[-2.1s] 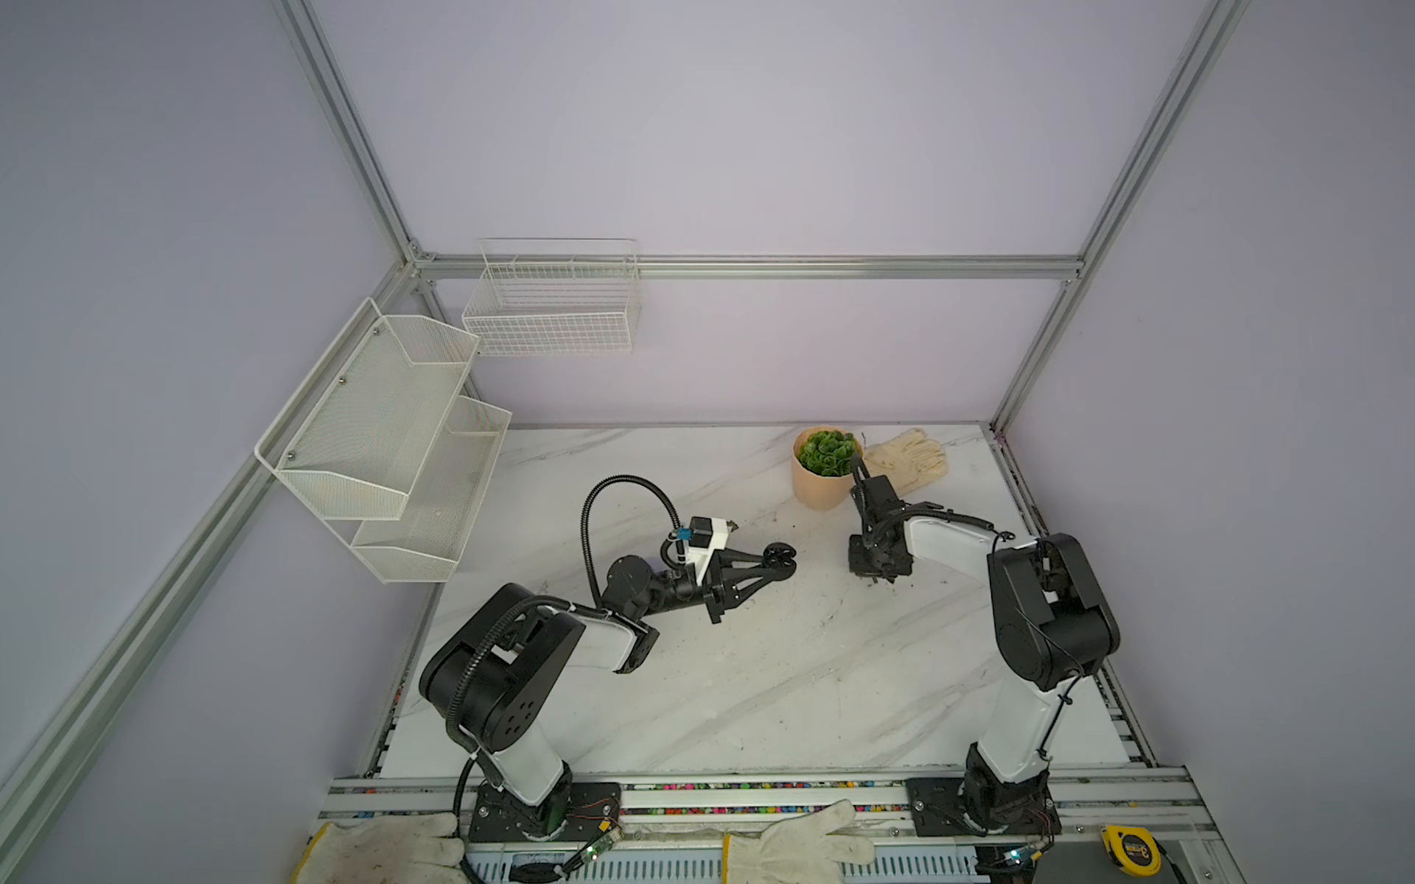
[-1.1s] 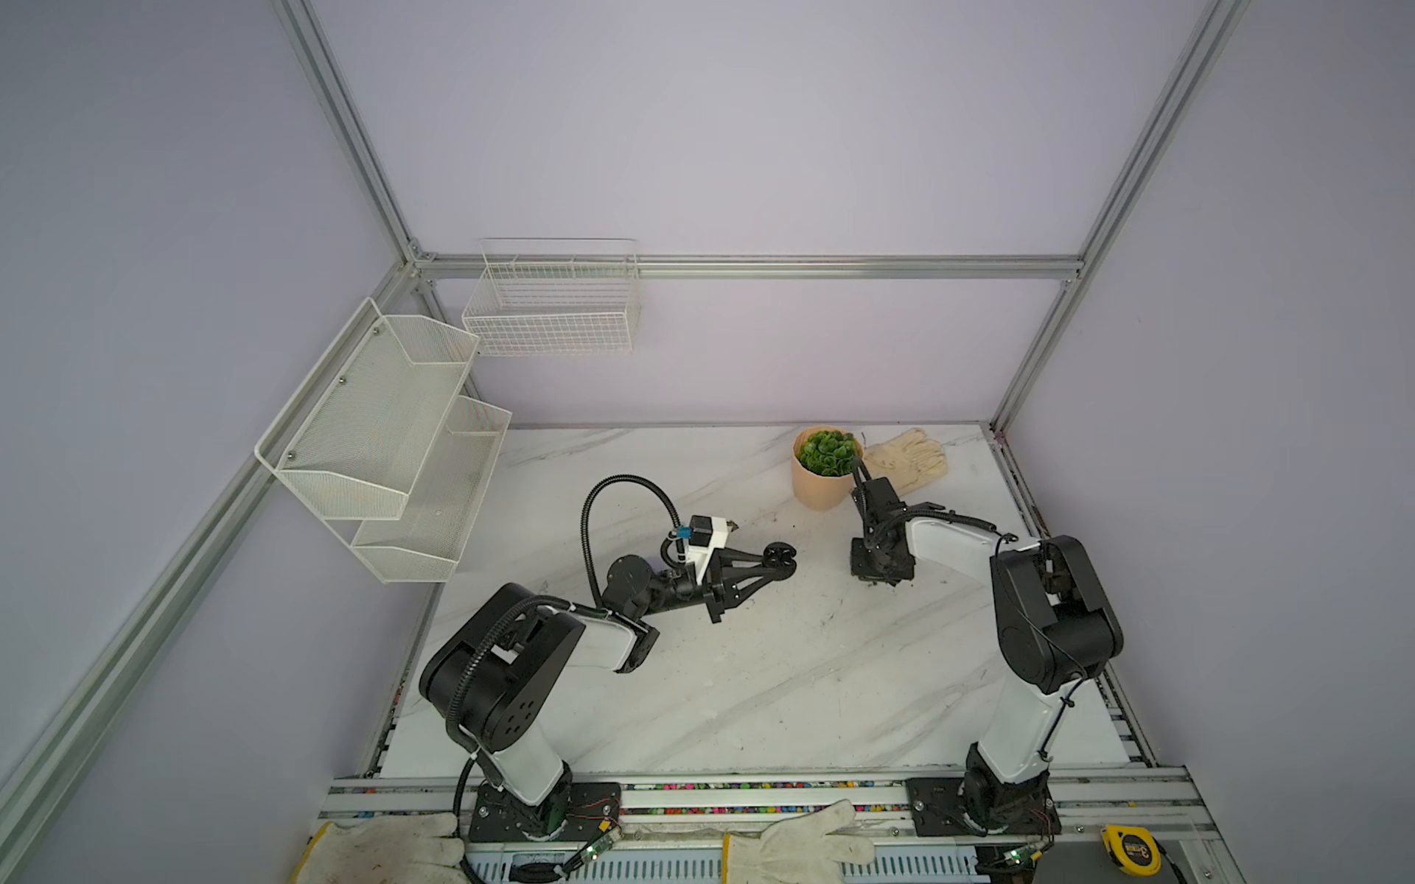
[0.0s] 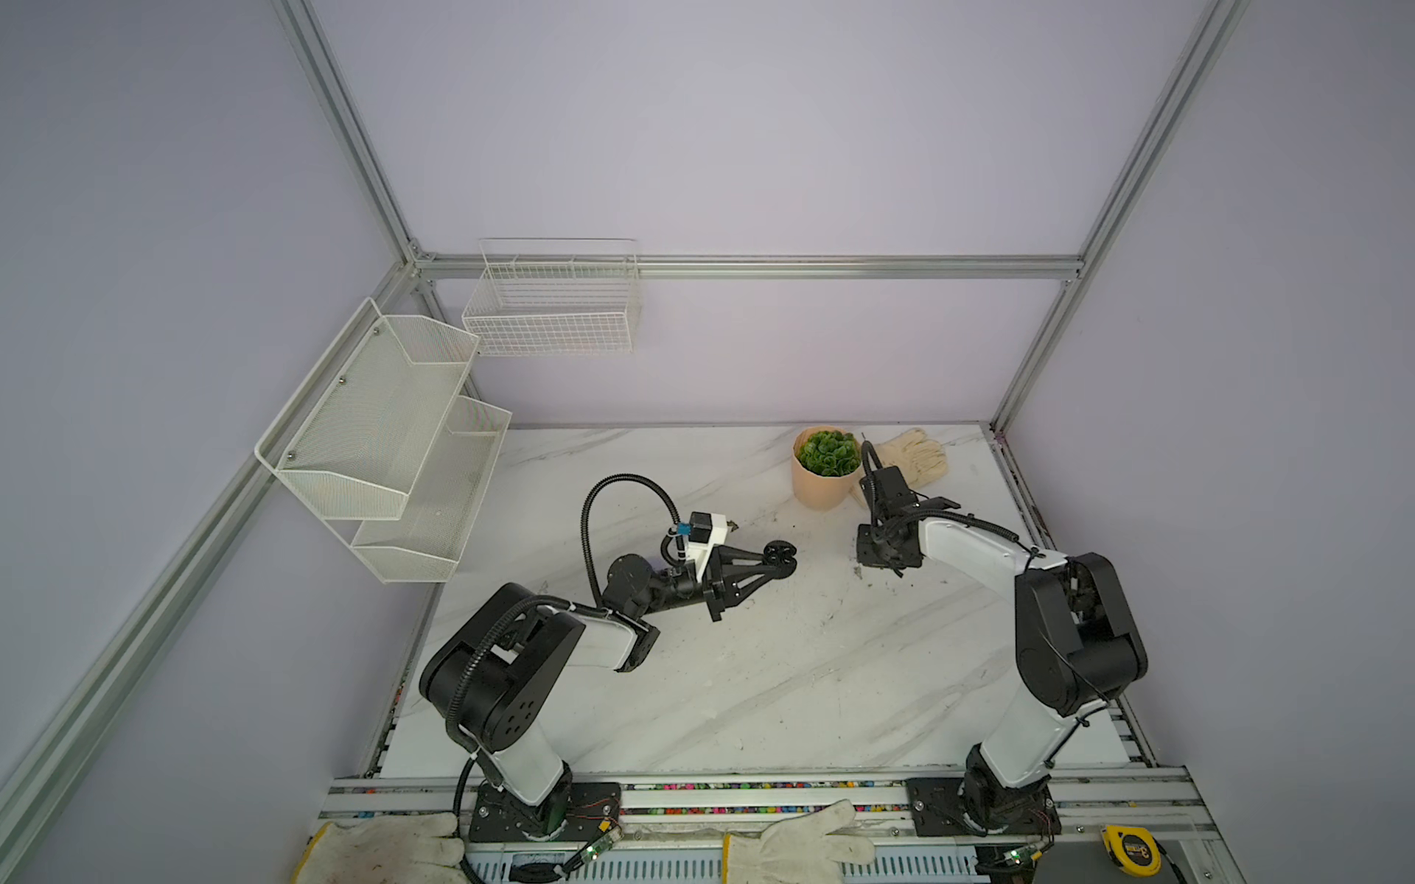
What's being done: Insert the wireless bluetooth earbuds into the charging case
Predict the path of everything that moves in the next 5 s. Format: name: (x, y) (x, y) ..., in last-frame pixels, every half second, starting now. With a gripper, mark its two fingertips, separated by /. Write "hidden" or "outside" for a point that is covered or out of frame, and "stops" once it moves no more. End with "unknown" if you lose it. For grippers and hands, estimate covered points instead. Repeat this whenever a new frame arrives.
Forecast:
black round charging case: (781, 557) (784, 532) (789, 507) (789, 504) (789, 504) (789, 504) (789, 504) (789, 504) (789, 503) (790, 505) (794, 527)
robot's left gripper: (774, 562)/(776, 571) (777, 537)/(779, 546) (787, 511)/(790, 520) (788, 508)/(791, 517) (788, 508)/(791, 517) (788, 509)/(791, 518) (788, 509)/(791, 518) (788, 510)/(791, 519) (787, 508)/(790, 517) (788, 509)/(790, 519) (788, 534)/(789, 544)
robot's right gripper: (876, 553)/(886, 554) (857, 482)/(867, 484) (816, 462)/(825, 463) (800, 477)/(808, 478) (797, 487)/(805, 488) (796, 493)/(804, 494) (794, 496)/(803, 497) (790, 497)/(801, 499) (786, 493)/(813, 495) (782, 492)/(816, 475) (795, 502)/(822, 485)

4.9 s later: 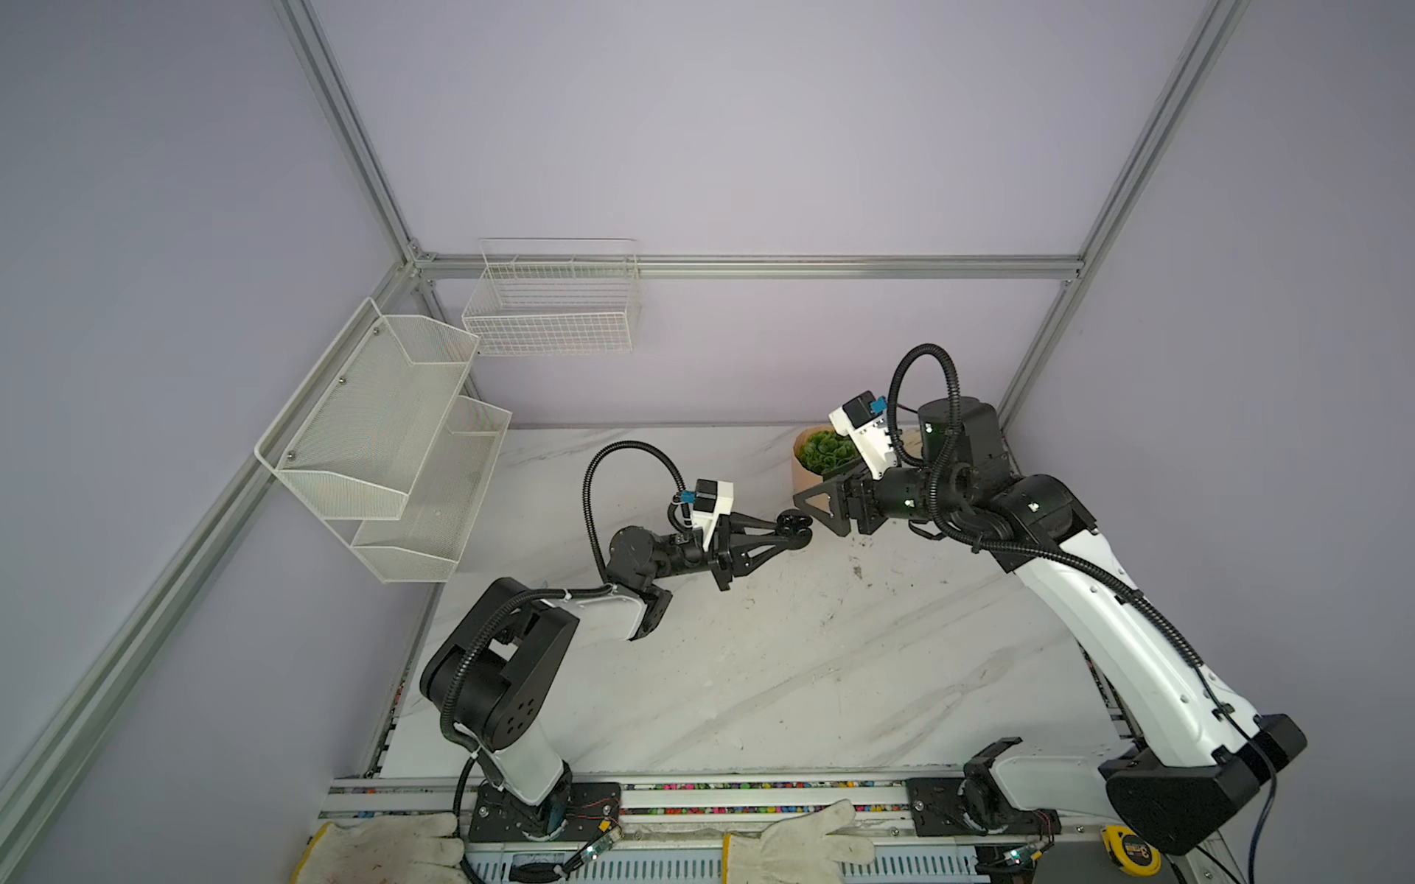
robot's right gripper: (796, 499)/(824, 479) (786, 523)/(802, 514) (786, 523)/(797, 517) (785, 522)/(796, 516) (786, 522)/(796, 516) (793, 532)/(801, 526) (814, 518)/(826, 496) (804, 543)/(807, 519) (791, 555)/(793, 535) (785, 553)/(787, 539) (782, 555)/(784, 543)

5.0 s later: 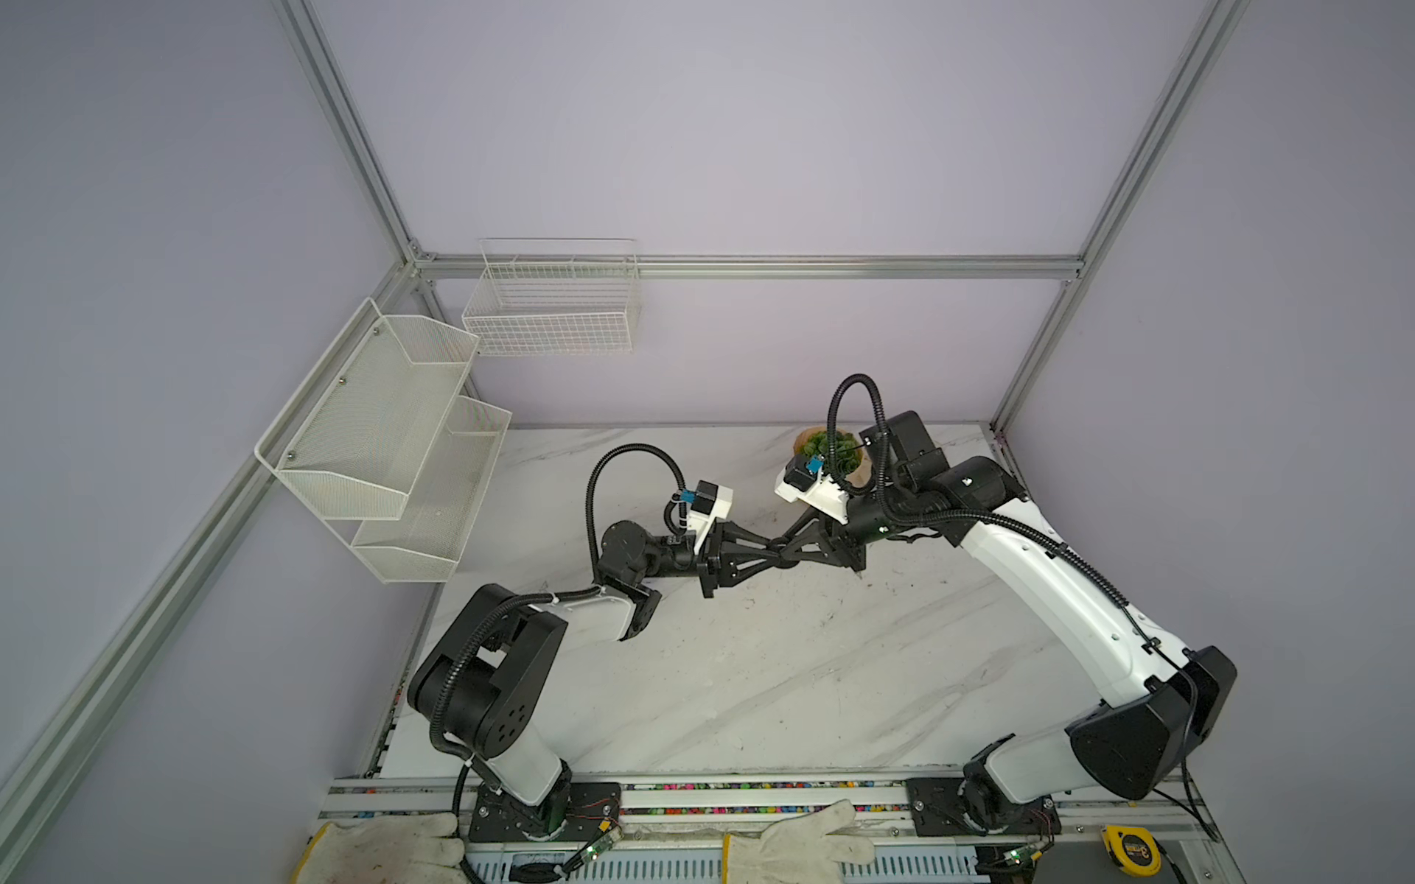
black round charging case: (785, 550) (781, 552) (778, 552) (776, 547) (775, 539) (780, 569) (798, 566) (805, 572) stops
robot's left gripper: (779, 549)/(779, 558) (777, 551)/(776, 560) (775, 550)/(774, 559) (772, 548)/(772, 556) (767, 532)/(769, 539) (777, 569)/(781, 571) (792, 567)/(798, 567) (801, 573)/(807, 572) stops
robot's right gripper: (782, 555)/(784, 543) (779, 559)/(781, 546) (777, 558)/(779, 545) (773, 556)/(776, 543) (782, 560)/(797, 517) (798, 550)/(832, 538) (821, 540)/(855, 543) (817, 552)/(850, 559) stops

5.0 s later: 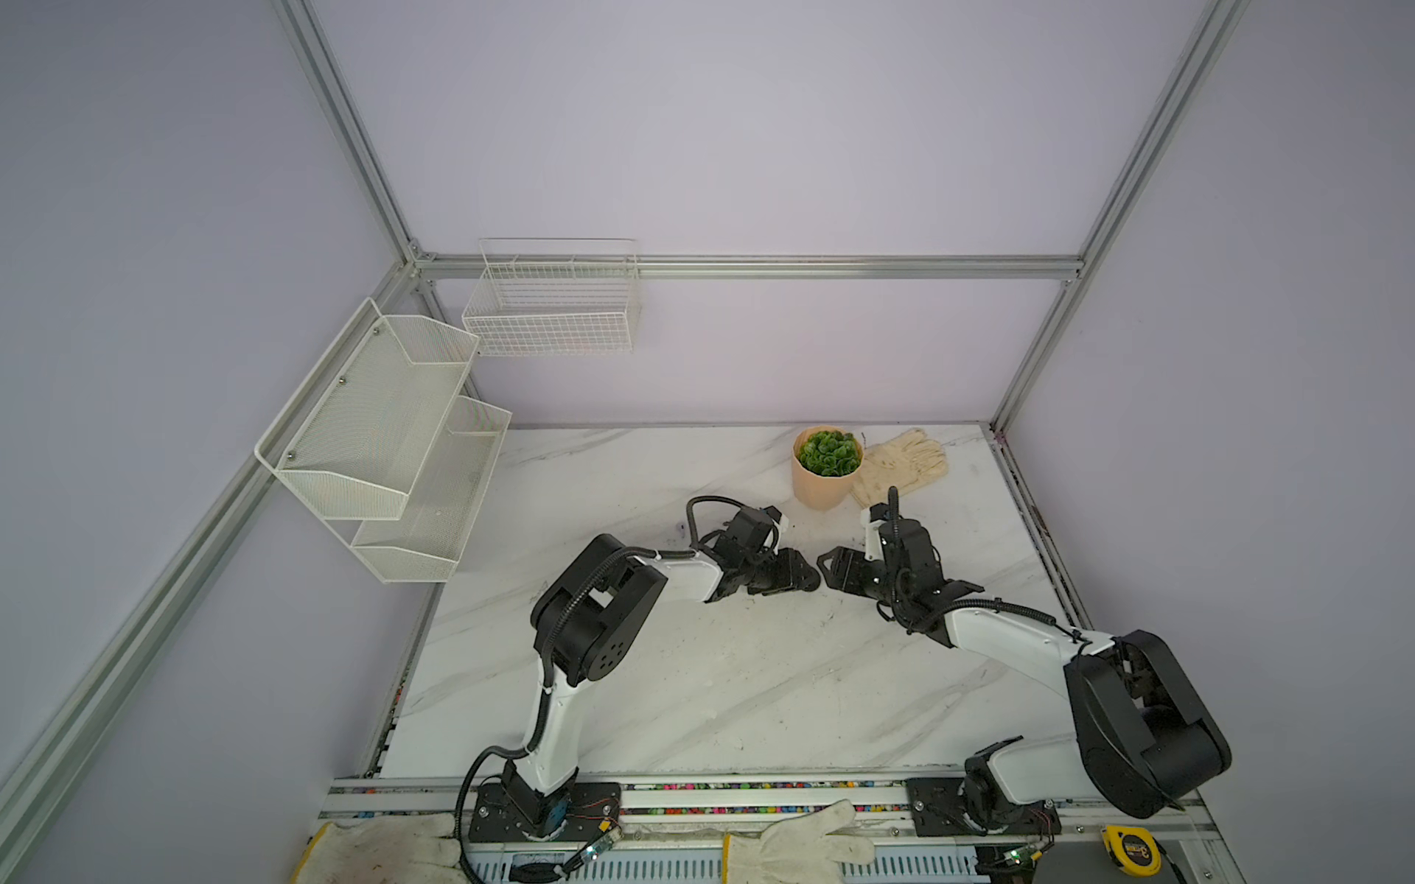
robot's left gripper: (797, 580)/(815, 576) (792, 581)/(813, 578) (792, 583)/(814, 581) (793, 584)/(816, 583) (782, 568)/(811, 568) (757, 543)/(794, 544) (633, 546)/(678, 535) (612, 598)/(660, 591) (627, 576)/(668, 569) (632, 572)/(663, 566) (639, 568)/(666, 562)
robot's right gripper: (820, 560)/(848, 567) (820, 560)/(848, 567) (822, 559)/(850, 566) (821, 561)/(849, 568) (821, 554)/(847, 558) (815, 553)/(843, 555) (769, 568)/(799, 560) (749, 563)/(780, 553) stops

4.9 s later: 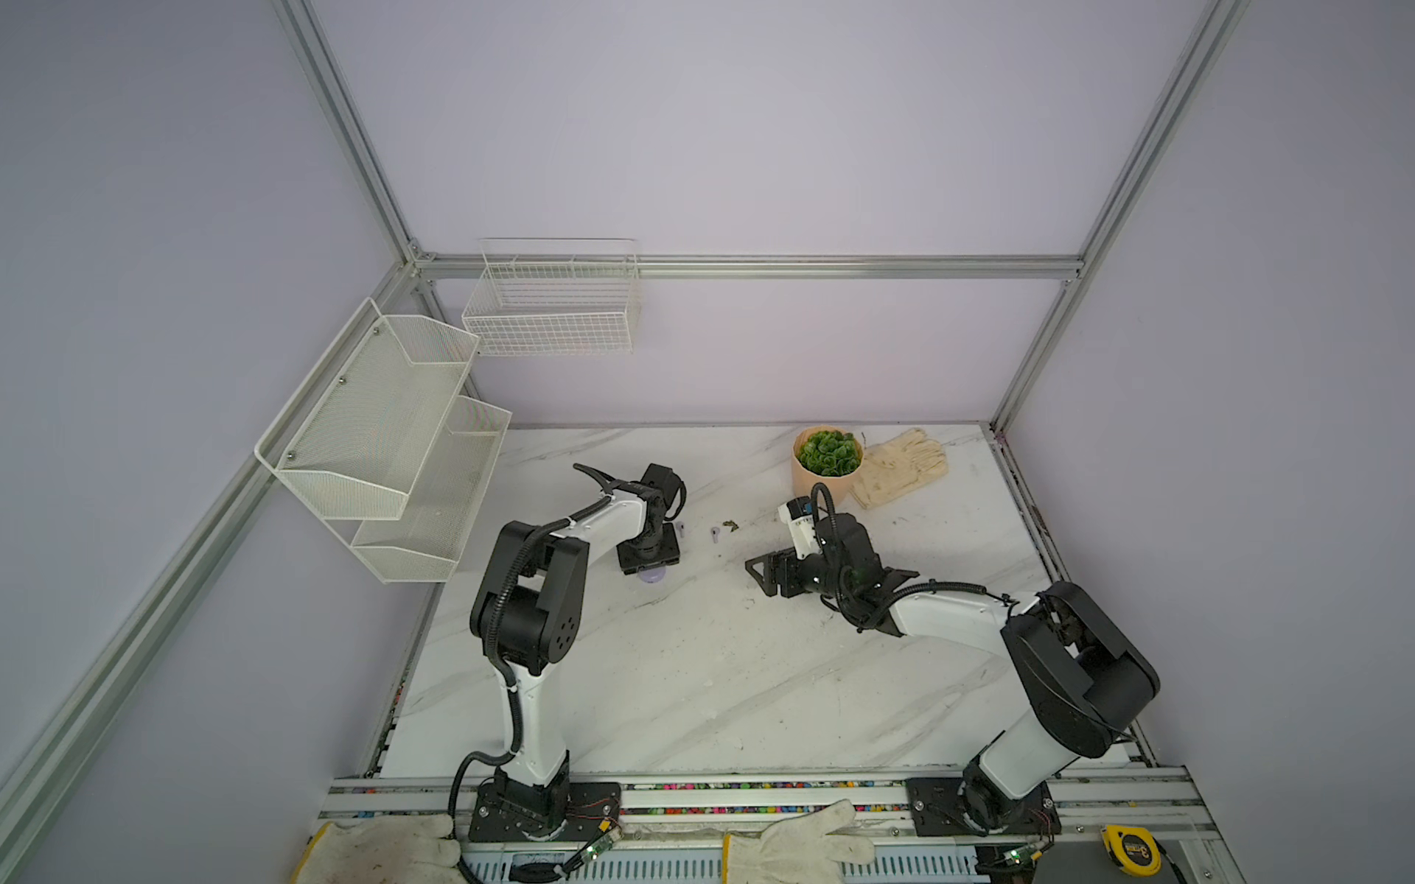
purple round charging case: (650, 570) (654, 570) (681, 576) hidden hidden (703, 579) (707, 581) (727, 590) hidden hidden hidden
robot's left gripper: (637, 568)/(665, 562) (642, 567)/(668, 562) (672, 573)/(700, 570) (687, 588)/(723, 586) (680, 588)/(718, 586) (689, 578)/(721, 577) (696, 576)/(722, 576) (718, 581)/(743, 585) (724, 594)/(758, 602) (711, 602)/(747, 610) (695, 608)/(733, 615)
robot's right gripper: (746, 566)/(777, 556) (746, 561)/(777, 552) (753, 556)/(786, 547) (762, 558)/(796, 550) (764, 561)/(798, 551) (772, 564)/(806, 555) (776, 560)/(810, 552) (780, 554)/(815, 546) (782, 556)/(817, 548) stops

